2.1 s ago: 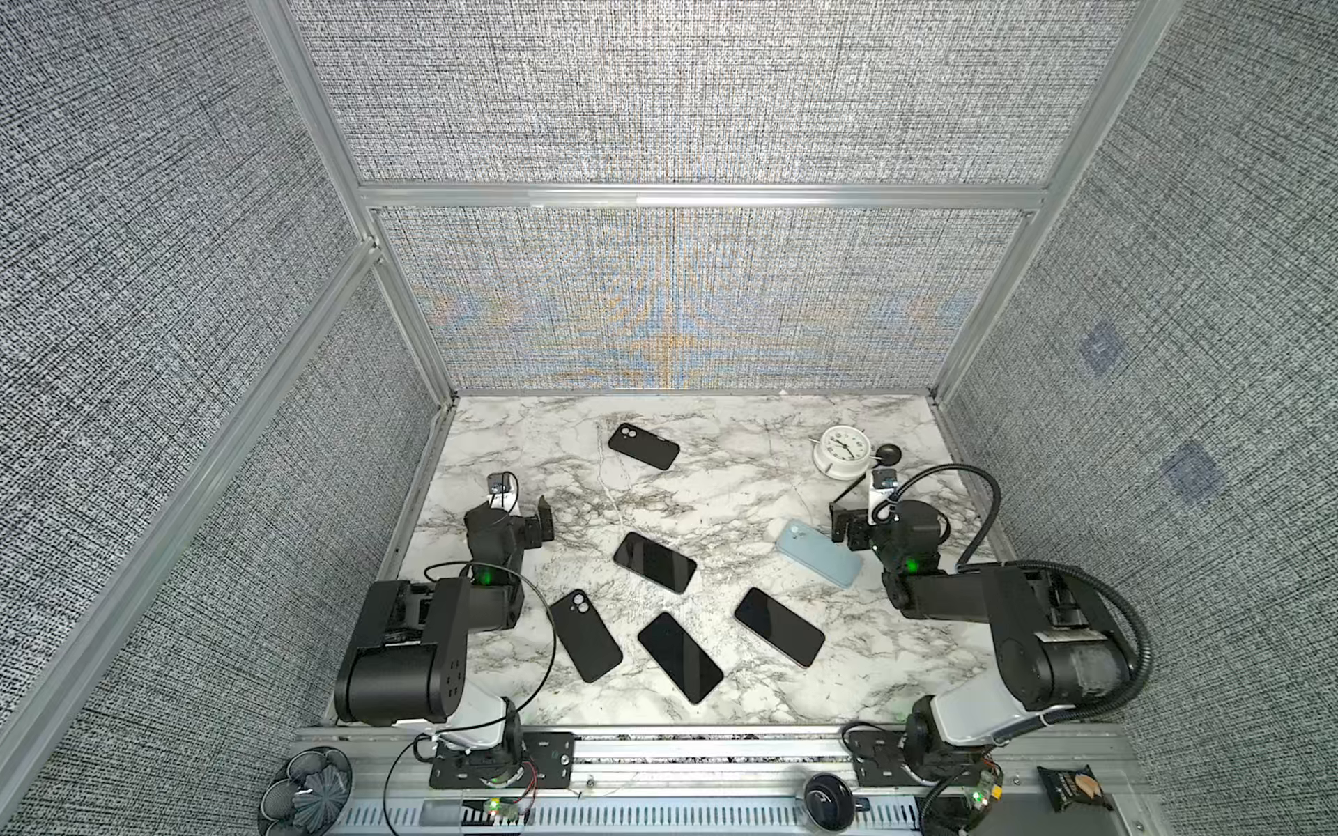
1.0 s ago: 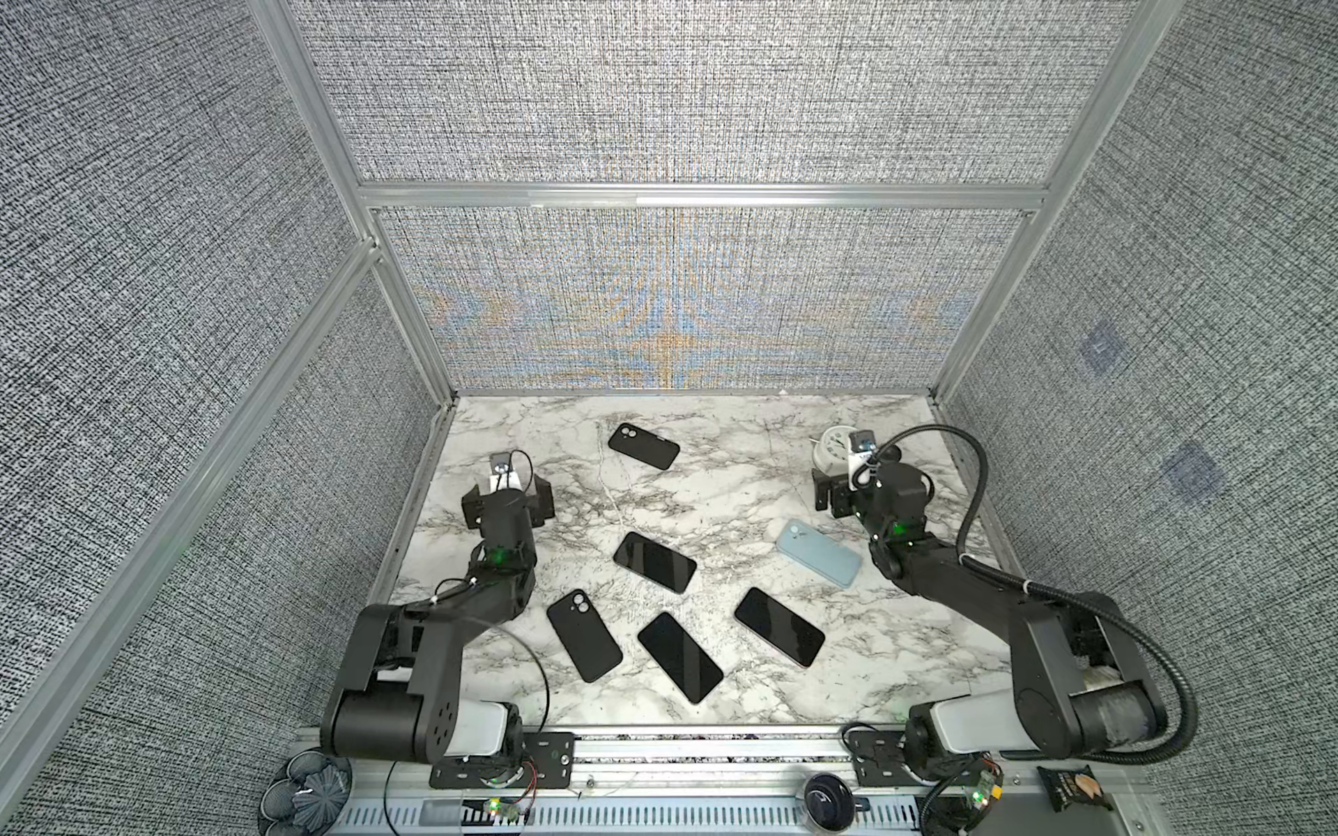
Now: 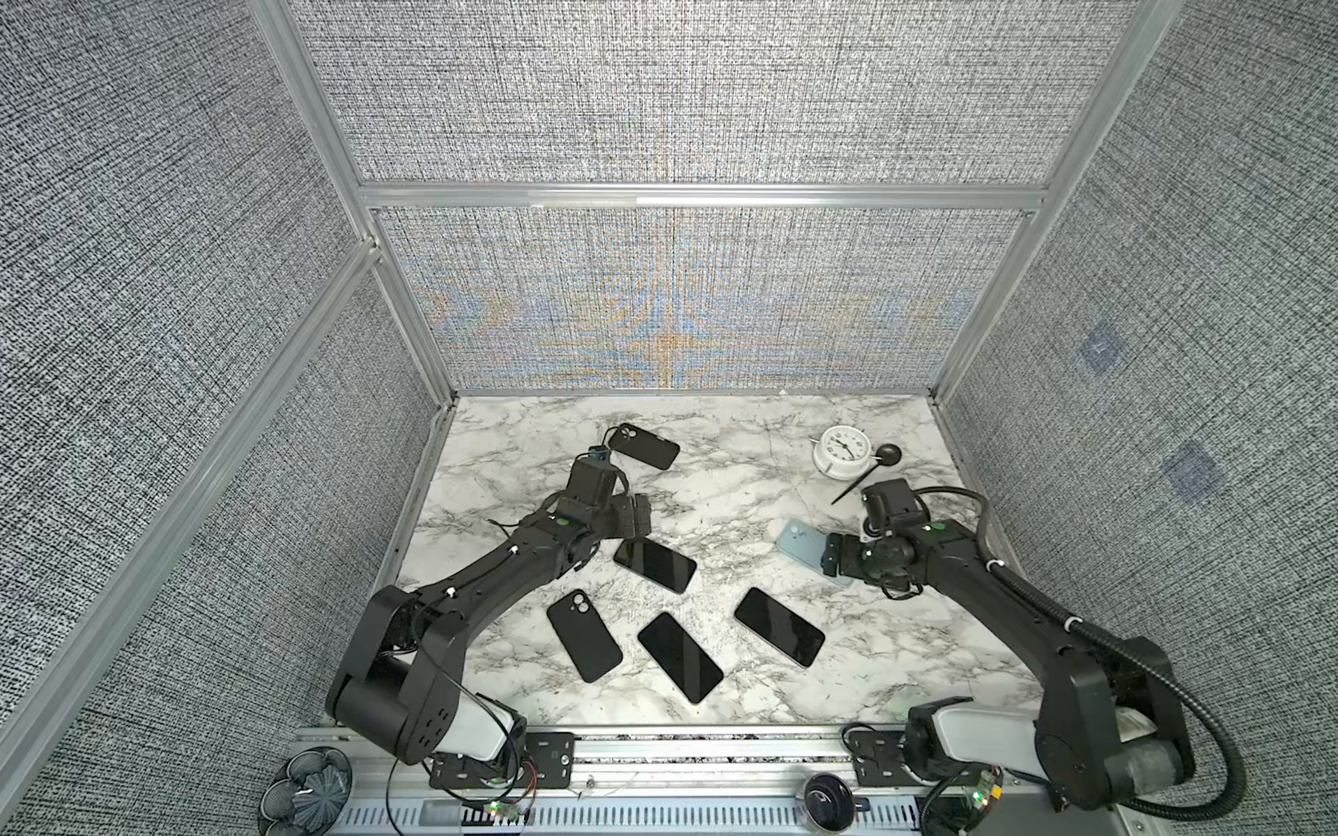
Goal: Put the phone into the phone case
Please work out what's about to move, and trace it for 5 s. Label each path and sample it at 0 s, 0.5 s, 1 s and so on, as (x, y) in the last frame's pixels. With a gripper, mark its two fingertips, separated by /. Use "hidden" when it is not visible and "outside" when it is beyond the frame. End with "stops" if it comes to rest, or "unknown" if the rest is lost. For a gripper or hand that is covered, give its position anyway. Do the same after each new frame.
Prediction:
light blue phone case: (817, 552) (817, 552) (806, 546) (780, 534) (772, 531) stops
robot's left gripper: (602, 510)/(648, 507) (623, 515)/(667, 513) (631, 520)/(673, 517) (635, 519)/(677, 515) (644, 529)/(687, 526) (644, 534)/(689, 530) (646, 537)/(690, 532) (660, 543)/(703, 539) (662, 553)/(704, 550) stops
robot's right gripper: (823, 563)/(871, 573) (834, 562)/(867, 579) (819, 567)/(846, 578) (775, 560)/(800, 567) (792, 536)/(819, 540) (778, 542)/(805, 545) (766, 551)/(794, 553) (781, 619)/(821, 609) (771, 644)/(813, 628) (772, 639)/(817, 622) (760, 645)/(807, 626)

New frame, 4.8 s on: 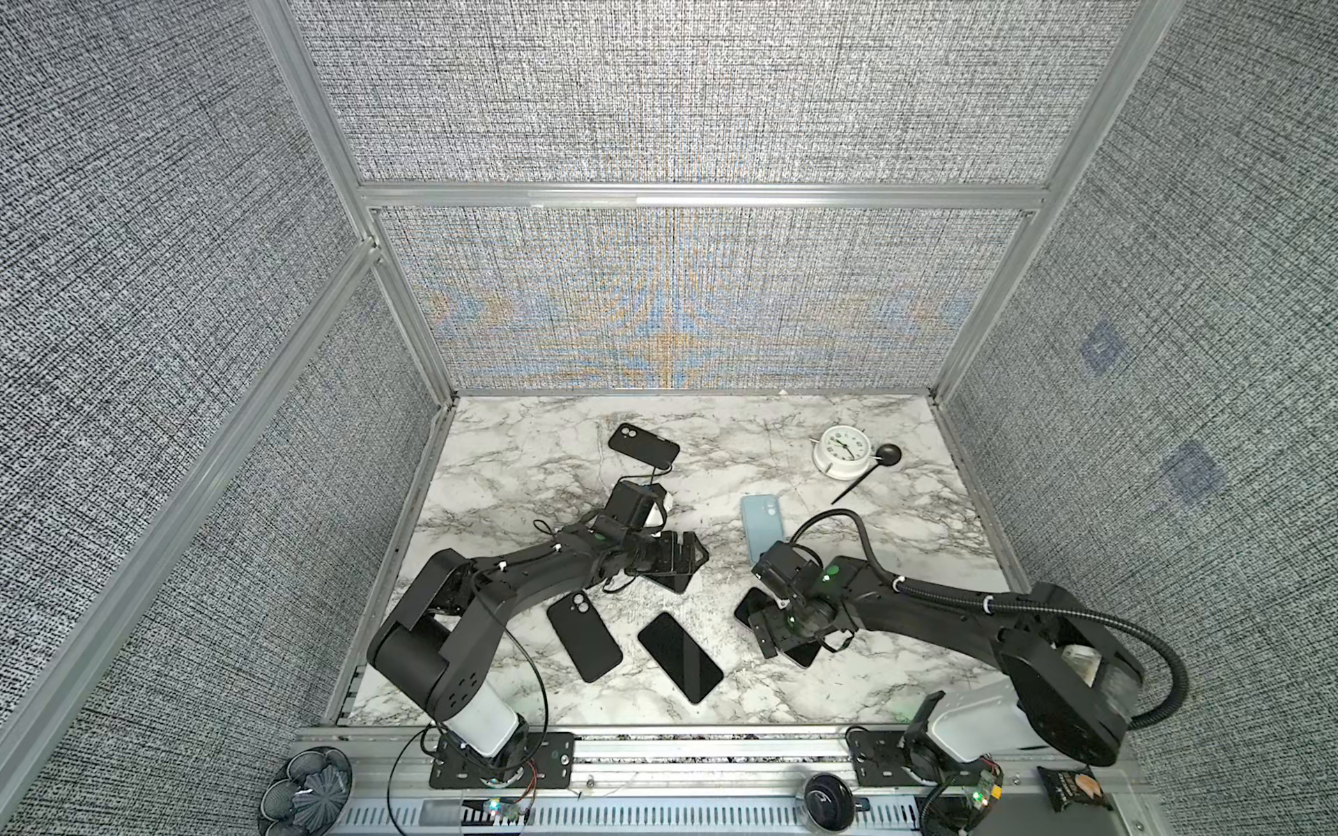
black smartphone: (778, 625) (775, 628) (773, 629) (769, 621) (757, 608) (752, 602) (749, 600) (747, 597) (748, 594) (749, 588) (759, 561)
robot's left gripper: (665, 559)/(706, 556) (669, 557)/(710, 555) (671, 557)/(711, 555) (675, 560)/(714, 557) (685, 571)/(719, 565) (701, 577)/(728, 570) (713, 576)/(729, 572) (718, 576)/(725, 574) (721, 570)/(726, 569) (729, 563)/(731, 562) (737, 534)/(739, 533)
robot's right gripper: (762, 641)/(810, 622) (761, 651)/(802, 634) (766, 651)/(803, 636) (762, 645)/(798, 631) (752, 633)/(786, 621) (744, 624)/(776, 613) (741, 623)/(773, 612) (738, 621)/(769, 609) (735, 621)/(769, 608) (755, 615)/(798, 601) (778, 586)/(819, 588)

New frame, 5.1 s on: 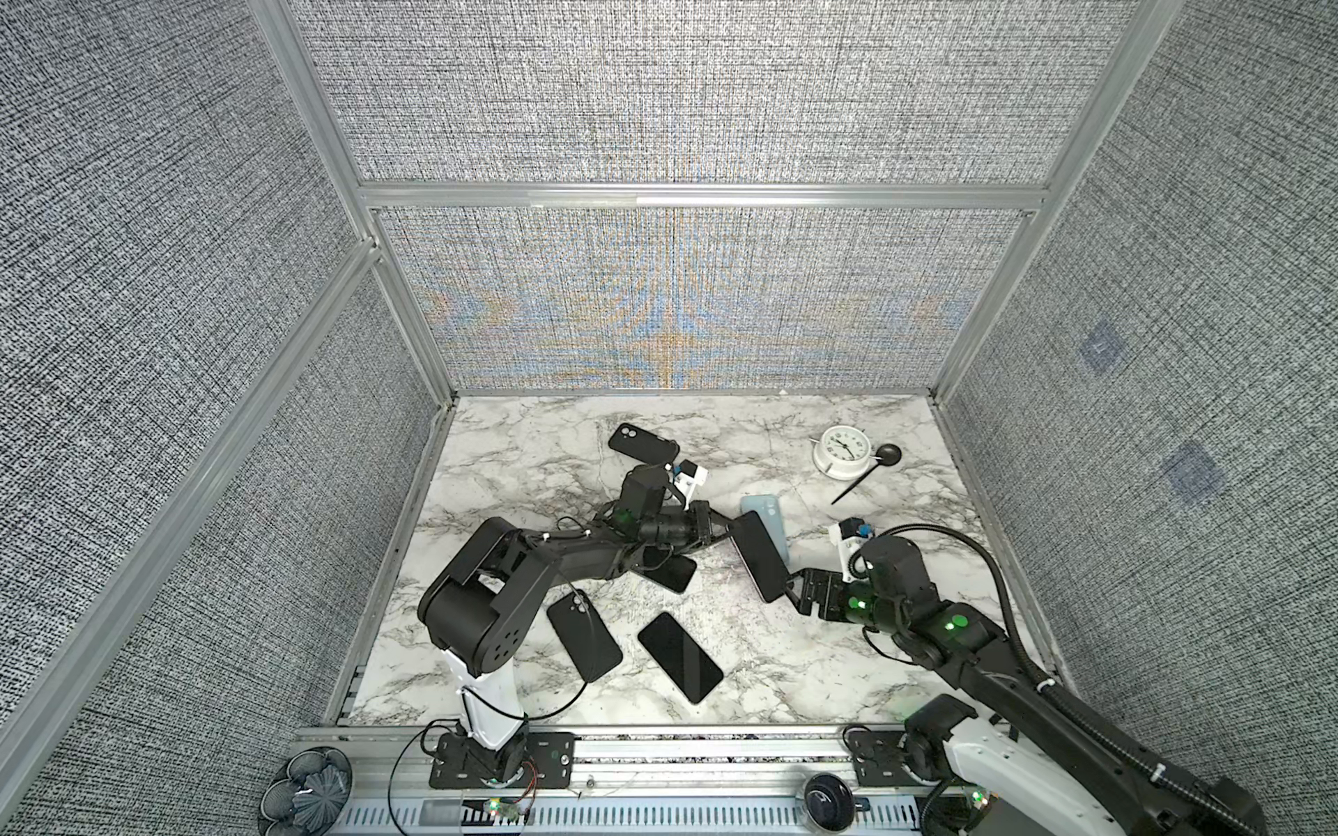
black smartphone: (761, 556) (778, 520) (782, 514) (778, 518) (780, 518) (782, 516) (787, 518) (801, 522) (813, 527) (814, 534) (815, 540)
robot's left gripper: (737, 528)/(739, 527) (748, 498)/(749, 496) (751, 492)/(752, 491) (749, 499)/(750, 497) (749, 498)/(750, 496) (747, 503)/(749, 499) (731, 516)/(738, 502) (727, 504)/(744, 495) (722, 488)/(747, 493) (750, 478)/(772, 493) (750, 491)/(760, 499)
robot's right gripper: (781, 582)/(819, 588) (802, 556)/(815, 577) (805, 536)/(811, 550) (806, 523)/(807, 531) (809, 523)/(809, 528) (810, 520)/(810, 522) (815, 520)/(816, 522) (835, 519)/(836, 522) (843, 528)/(844, 530) (843, 533)/(844, 535) (844, 540)/(845, 543)

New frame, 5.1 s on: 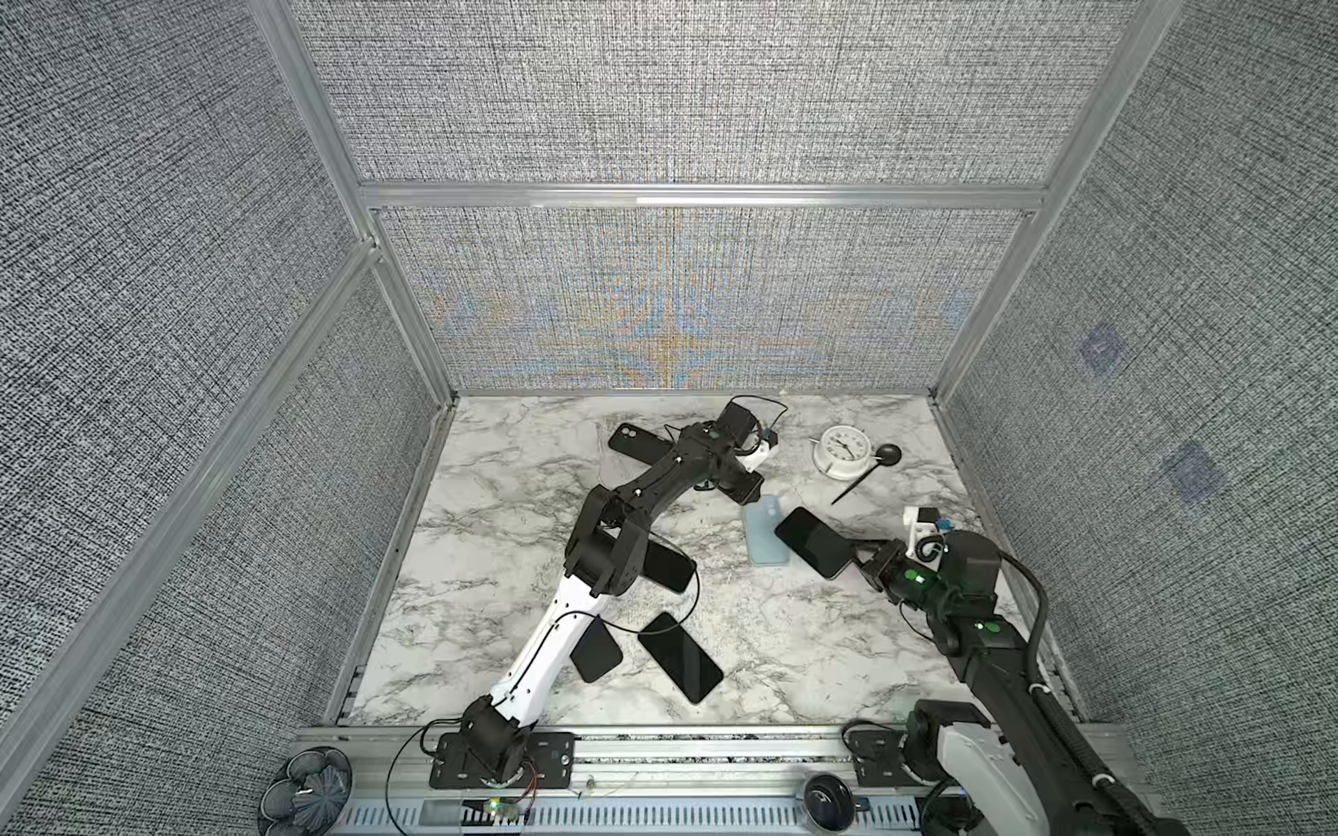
light blue phone case: (765, 531) (767, 524) (749, 528) (739, 532) stops
black smartphone: (815, 541) (808, 545) (795, 545) (781, 544) (771, 540) (762, 532) (756, 529) (751, 529) (747, 532) stops
robot's left gripper: (750, 493)/(758, 499) (743, 503)/(743, 504) (705, 521)/(705, 521) (701, 530)/(702, 531) (698, 523)/(712, 522) (698, 511)/(718, 508) (695, 520)/(716, 516) (697, 525)/(717, 521) stops
robot's right gripper: (843, 542)/(844, 544) (837, 544)/(838, 547) (825, 537)/(827, 539) (809, 535)/(811, 537) (802, 530)/(803, 532) (786, 520)/(788, 521) (778, 512)/(779, 514) (774, 515)/(775, 516) (773, 522)/(775, 524) stops

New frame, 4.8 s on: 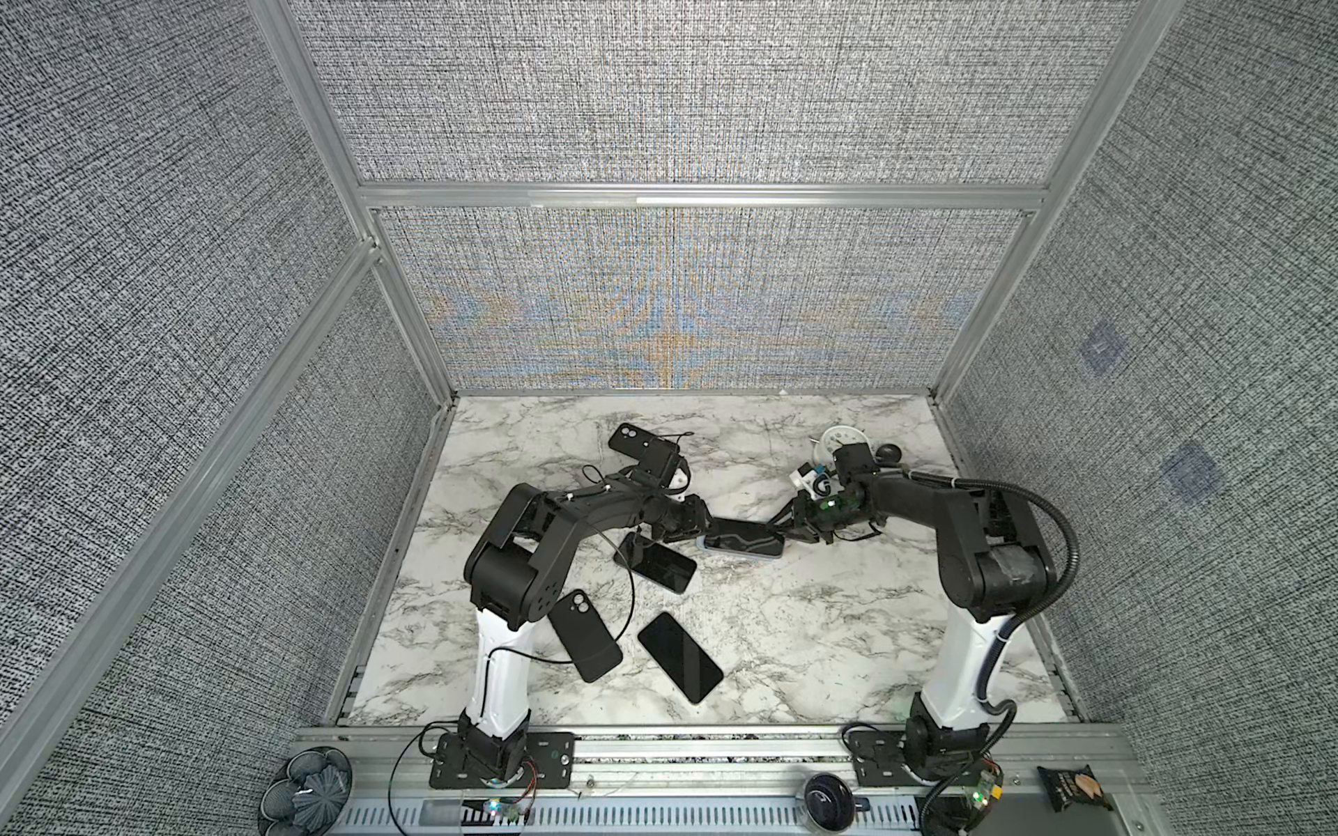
robot's right gripper: (768, 528)/(774, 533) (764, 525)/(769, 529) (769, 513)/(772, 516) (769, 501)/(771, 502) (763, 507)/(765, 508) (762, 514)/(764, 515) (758, 515)/(760, 516) (762, 519)/(772, 523) (761, 521)/(776, 525) (754, 525)/(772, 528) (750, 528)/(776, 528)

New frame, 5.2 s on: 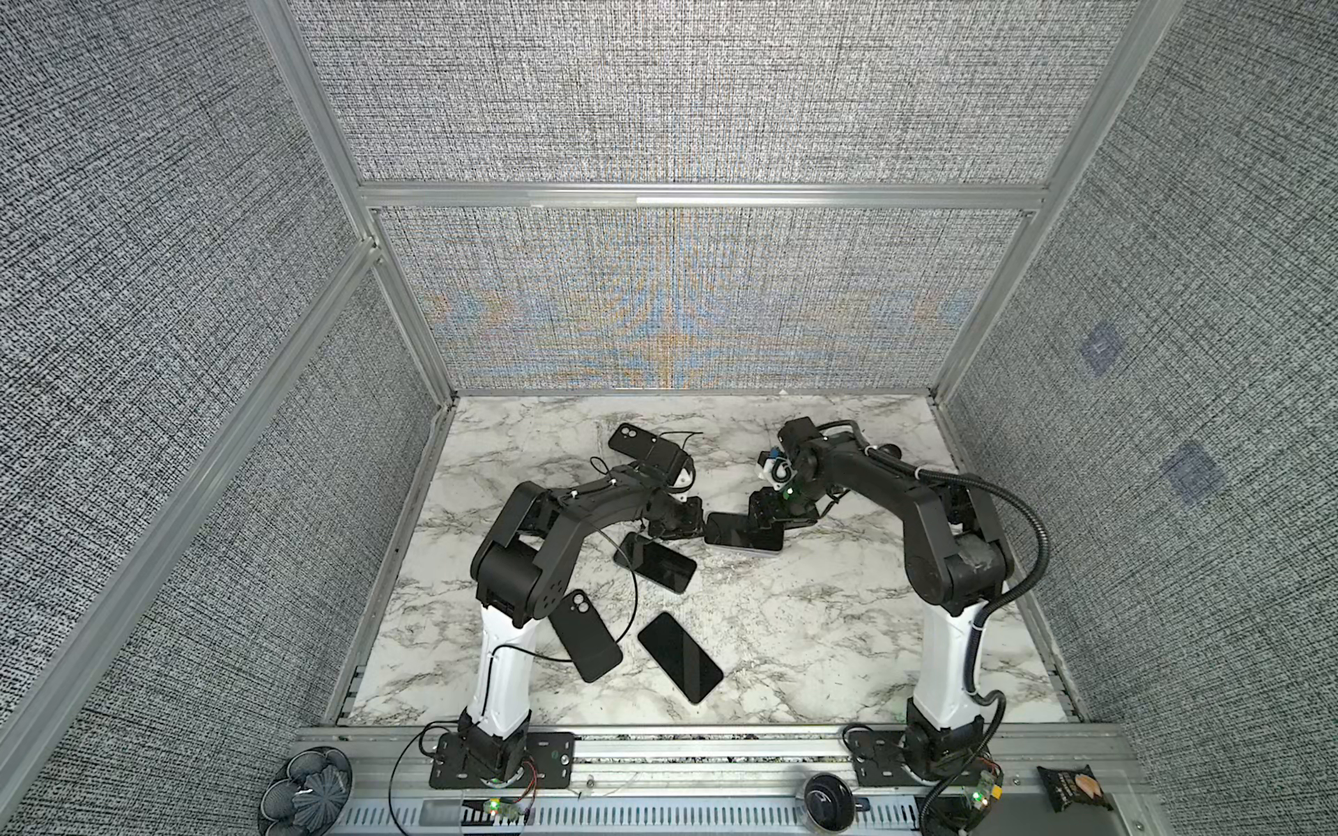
robot's right gripper: (749, 529)/(779, 527) (749, 523)/(789, 518) (778, 545)/(807, 544) (776, 543)/(799, 543) (772, 544)/(790, 545) (775, 554)/(788, 555) (774, 549)/(784, 549) stops

